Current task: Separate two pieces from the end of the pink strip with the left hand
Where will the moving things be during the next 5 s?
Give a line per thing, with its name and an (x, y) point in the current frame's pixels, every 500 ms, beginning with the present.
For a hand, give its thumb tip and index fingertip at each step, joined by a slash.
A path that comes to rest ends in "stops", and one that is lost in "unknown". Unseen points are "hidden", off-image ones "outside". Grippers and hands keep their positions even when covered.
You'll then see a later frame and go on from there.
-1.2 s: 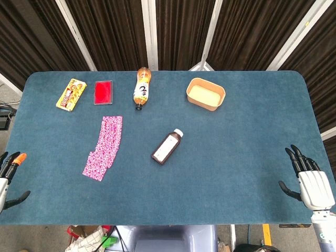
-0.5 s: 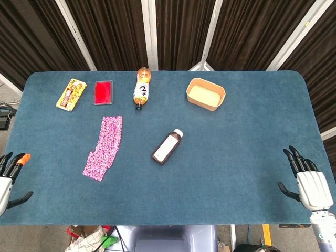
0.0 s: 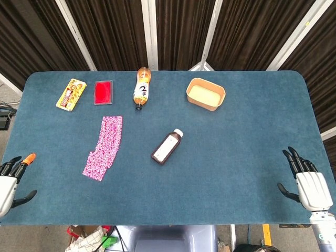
pink patterned card: (94, 171) (94, 171) (94, 171) (94, 171) (94, 171) (94, 171) (93, 174) (90, 182) (89, 188) stops
left robot hand: (36, 191)/(35, 154) (47, 183)/(55, 158) (64, 184)/(75, 165) (72, 185)/(83, 168) (78, 185)/(88, 169) (81, 186)/(91, 170) (80, 188)/(90, 173) (77, 197)/(87, 181) (75, 204)/(86, 188) (76, 198)/(87, 181) (78, 185)/(88, 168)
right robot hand: (278, 184)/(283, 150) (278, 184)/(282, 151) (279, 184)/(284, 150) (281, 183)/(286, 150) (282, 183)/(288, 150) (282, 182)/(289, 149) stops

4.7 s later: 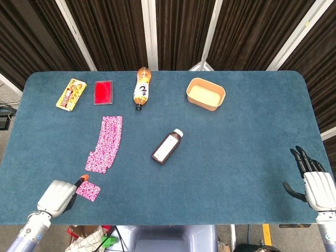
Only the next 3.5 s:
pink patterned card: (97, 165) (97, 165) (95, 165) (90, 165) (81, 166) (72, 167) (69, 167) (69, 167)
left robot hand: (76, 194)/(88, 176) (79, 182)/(89, 165) (83, 180)/(94, 164) (77, 181)/(87, 164) (69, 182)/(78, 165) (59, 183)/(69, 167) (56, 182)/(65, 165) (49, 183)/(57, 161)

